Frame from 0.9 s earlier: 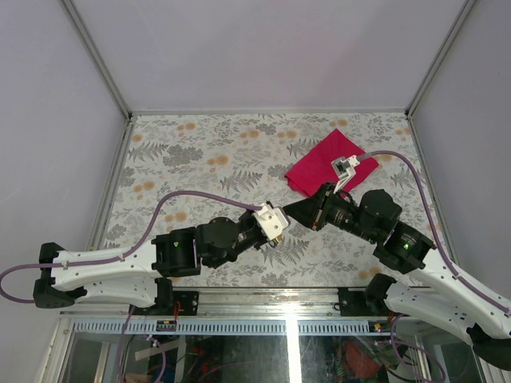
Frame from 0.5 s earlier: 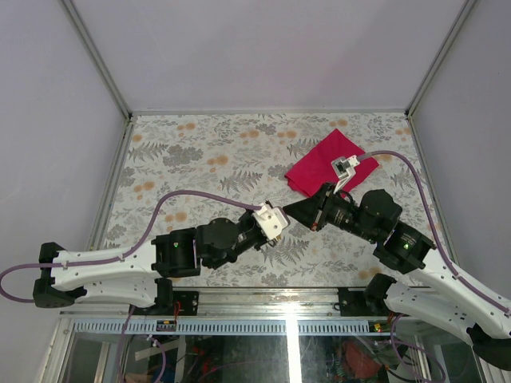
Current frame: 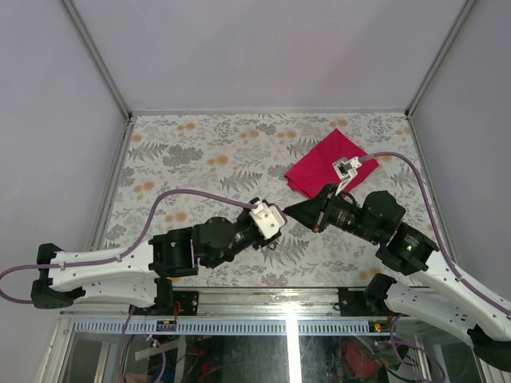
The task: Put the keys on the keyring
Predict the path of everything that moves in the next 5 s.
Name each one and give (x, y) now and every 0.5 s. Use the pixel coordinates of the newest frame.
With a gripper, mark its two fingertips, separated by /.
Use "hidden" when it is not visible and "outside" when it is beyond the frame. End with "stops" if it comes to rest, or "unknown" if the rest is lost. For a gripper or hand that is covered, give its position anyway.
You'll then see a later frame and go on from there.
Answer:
keyring with tagged keys: (273, 230) (276, 225) (279, 221) (272, 222) (259, 209) (237, 192) (207, 189) (187, 191) (185, 189) (190, 190) (190, 190)
robot's left gripper: (276, 206)/(285, 219) (268, 209)/(280, 226) (280, 221)/(283, 224) (269, 221)/(271, 223) (256, 203)/(258, 204) (241, 182)/(242, 183) (206, 182)/(207, 182) (176, 181)/(178, 181) (176, 158)/(183, 156) (166, 155)/(181, 145) (187, 177)/(214, 173)
robot's right gripper: (286, 208)/(286, 208) (290, 202)/(290, 202) (292, 200)/(292, 200) (309, 193)/(318, 189) (307, 199)/(332, 188) (305, 203)/(331, 190) (304, 210)/(330, 198) (305, 215)/(331, 204) (307, 218)/(332, 207) (306, 213)/(333, 203) (327, 199)/(358, 190)

